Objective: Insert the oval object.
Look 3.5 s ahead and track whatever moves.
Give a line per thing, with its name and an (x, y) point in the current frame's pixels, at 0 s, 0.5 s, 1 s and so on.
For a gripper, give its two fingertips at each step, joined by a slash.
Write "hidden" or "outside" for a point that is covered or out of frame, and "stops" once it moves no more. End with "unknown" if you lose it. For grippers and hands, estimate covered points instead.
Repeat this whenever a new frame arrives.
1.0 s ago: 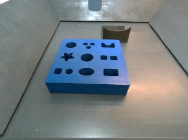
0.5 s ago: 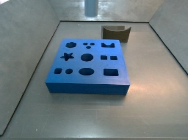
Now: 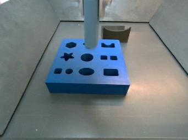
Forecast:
gray-blue oval peg: (91, 23) (90, 53) (88, 54) (88, 56) (87, 59) (86, 57) (85, 56) (84, 55)
gripper: (101, 17)/(84, 15) (98, 50)/(85, 44) (95, 55)/(87, 46) (91, 57)/(89, 47) (88, 62)/(90, 52) (82, 59)/(85, 50) (87, 58)/(90, 49) (87, 59)/(89, 51)

